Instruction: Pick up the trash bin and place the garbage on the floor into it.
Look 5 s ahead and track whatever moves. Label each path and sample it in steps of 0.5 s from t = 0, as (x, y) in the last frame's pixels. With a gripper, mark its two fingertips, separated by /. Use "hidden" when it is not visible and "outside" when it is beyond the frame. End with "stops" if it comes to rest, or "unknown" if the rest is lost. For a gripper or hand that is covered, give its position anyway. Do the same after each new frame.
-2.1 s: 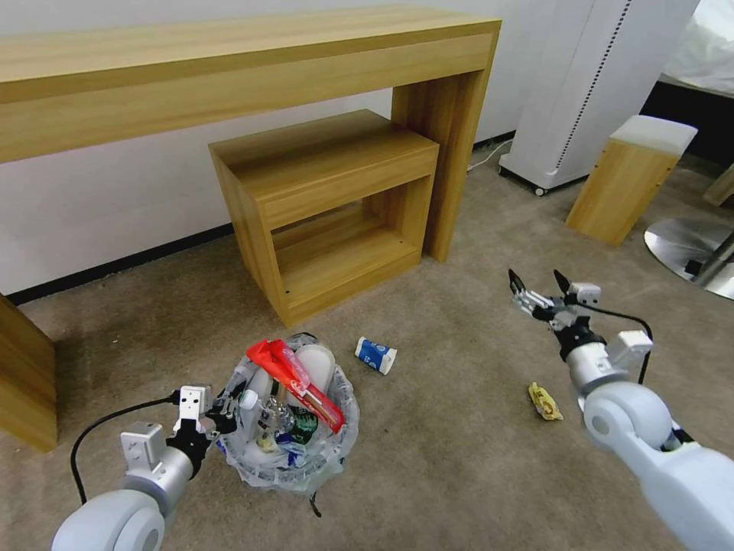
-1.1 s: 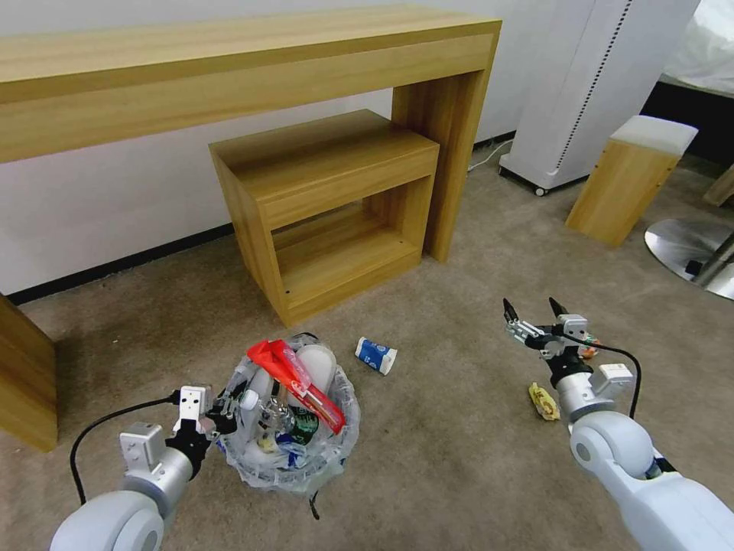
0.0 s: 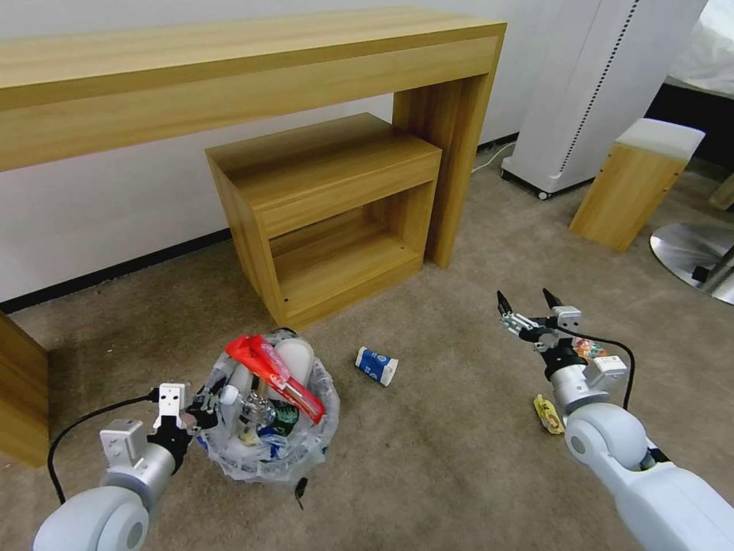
trash bin with plastic liner: (268, 410) (251, 403) (248, 403) (251, 403) (252, 403) (254, 405) (257, 406) (259, 405) stops
blue and white paper cup: (376, 366) (376, 367) (376, 373) (376, 376) (377, 382) (378, 386) (378, 387) (378, 387) (378, 387) (378, 387) (378, 376)
yellow snack wrapper: (549, 414) (549, 416) hidden hidden hidden hidden (562, 441) stops
orange crumpled wrapper: (589, 351) (589, 352) (592, 358) (593, 361) (597, 367) stops
robot's left gripper: (222, 380)/(223, 381) (207, 377)/(208, 377) (201, 376)/(202, 376) (203, 376)/(204, 376) (205, 376)/(207, 376) (207, 380)/(209, 380) (213, 381)/(214, 381) stops
robot's right gripper: (544, 291)/(498, 294) (530, 286)/(485, 289) (520, 287)/(476, 290) (514, 285)/(471, 289) (509, 286)/(466, 290) (472, 308)/(435, 313) (448, 367)/(413, 375) (416, 382)/(384, 393) (405, 386)/(374, 399) (387, 384)/(363, 396) (392, 392)/(385, 396)

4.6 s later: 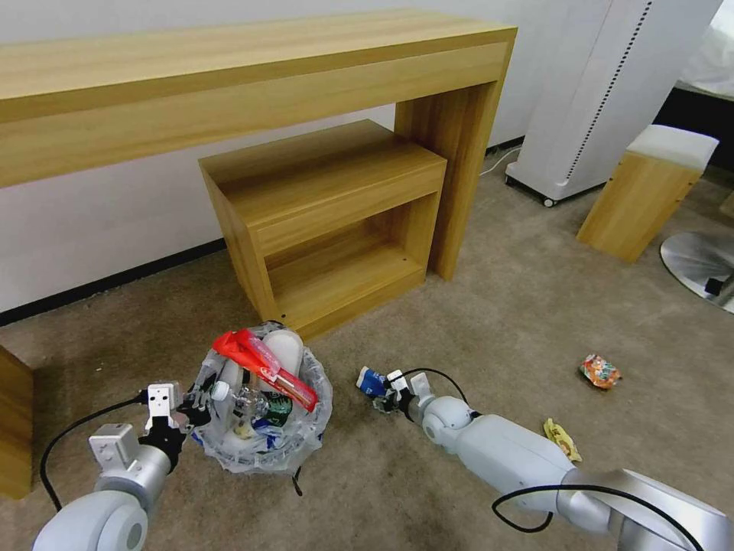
trash bin with plastic liner: (262, 401) (261, 401) (260, 402) (260, 406) (271, 397) (270, 394) (272, 394) (272, 404) (271, 425) (271, 430) (277, 422)
blue and white paper cup: (378, 387) (377, 373) (376, 359) (341, 329) (257, 352) (264, 379) (270, 386) (269, 408) (271, 441) (270, 442) (274, 435)
robot's left gripper: (214, 378)/(215, 378) (216, 378)/(218, 378) (215, 379)/(216, 379) (216, 383)/(217, 383) (223, 373)/(225, 373) (224, 368)/(225, 368) (225, 368)/(227, 368) (223, 375)/(225, 375) (229, 399)/(230, 399) (225, 395)/(227, 395) (232, 388)/(234, 388)
robot's right gripper: (388, 385)/(368, 396) (393, 393)/(389, 395) (383, 372)/(383, 372) (347, 346)/(347, 346) (280, 369)/(280, 370) (284, 397)/(284, 397) (289, 398)/(287, 405) (289, 382)/(277, 416) (305, 364)/(287, 410) (372, 293)/(345, 323) (509, 263)/(469, 275)

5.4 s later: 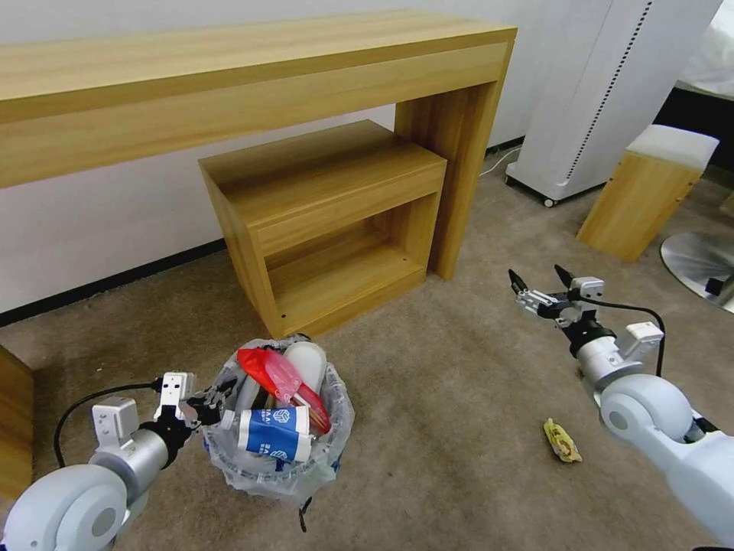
yellow snack wrapper: (562, 441) (559, 438) (535, 425) (513, 413) (498, 406) (490, 402) (481, 399) (470, 394) (457, 391) (444, 387) (441, 386)
orange crumpled wrapper: hidden (595, 370) (567, 355) (540, 343) (522, 336) (512, 332) (501, 328) (488, 324) (472, 319) (458, 315) (455, 315)
robot's right gripper: (549, 270)/(504, 275) (572, 268)/(523, 272) (596, 274)/(544, 276) (609, 276)/(554, 279) (613, 272)/(557, 275) (615, 270)/(559, 273) (614, 272)/(557, 275) (618, 275)/(561, 278) (621, 273)/(564, 277) (624, 278)/(566, 282) (627, 279)/(569, 282)

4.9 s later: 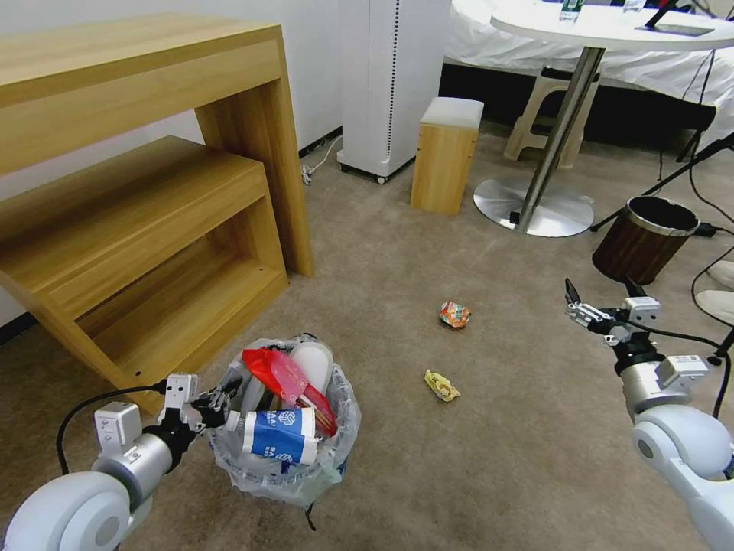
yellow snack wrapper: (442, 386) (440, 388) (446, 412) (445, 410) (445, 410) (445, 410) (444, 405) (439, 385) (431, 355) (395, 297) (313, 342)
orange crumpled wrapper: (455, 315) (454, 316) (460, 333) stops
robot's right gripper: (626, 278)/(568, 282) (629, 281)/(571, 284) (619, 281)/(563, 286) (540, 337)/(499, 343) (495, 406)/(458, 414) (483, 408)/(448, 422) (471, 397)/(441, 411) (460, 401)/(450, 407) (440, 389)/(440, 389) (394, 312)/(394, 312) (321, 356)/(321, 356)

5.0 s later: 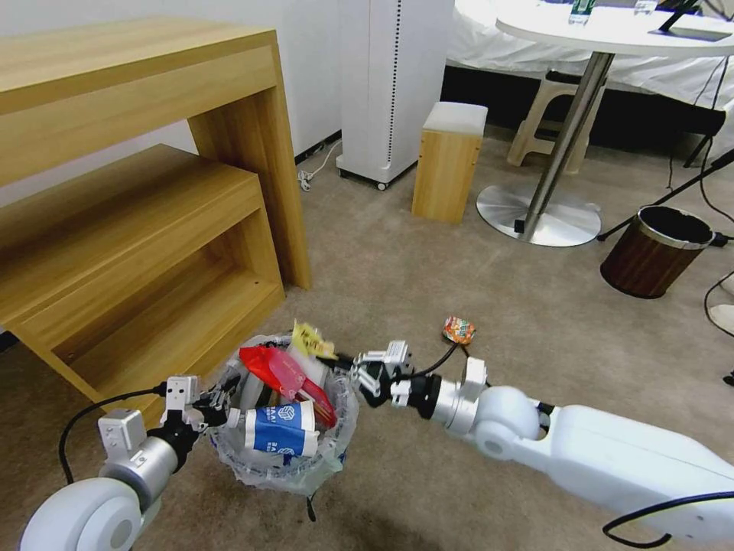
yellow snack wrapper: (313, 342) (311, 372) (312, 393) (316, 399) (320, 402) (323, 404) stops
orange crumpled wrapper: (459, 331) (459, 331) (459, 331) (459, 331) (458, 331) (438, 327) (408, 323) (397, 326) (397, 333) (398, 352) (401, 385)
robot's right gripper: (321, 356)/(321, 356) (317, 383)/(317, 384) (328, 379)/(317, 398) (387, 302)/(357, 329) (565, 262)/(517, 264) (625, 282)/(568, 284) (622, 273)/(564, 277) (614, 274)/(559, 277) (604, 270)/(557, 274) (598, 269)/(548, 274) (590, 274)/(538, 280)

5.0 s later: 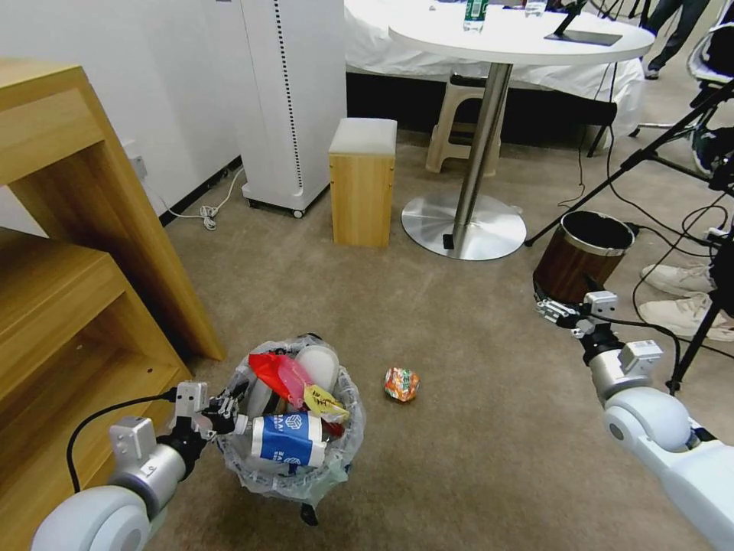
orange crumpled wrapper: (401, 385) (403, 391) (403, 391) (403, 391) (403, 391) (403, 391) (417, 387) (467, 385) (488, 377) stops
robot's right gripper: (590, 274)/(538, 280) (569, 276)/(520, 285) (517, 318)/(478, 322) (470, 383)/(437, 376) (449, 391)/(415, 386) (428, 388)/(395, 386) (431, 393)/(414, 392) (440, 399)/(440, 399) (449, 380)/(444, 381) (482, 367)/(456, 377) (519, 387)/(487, 399)

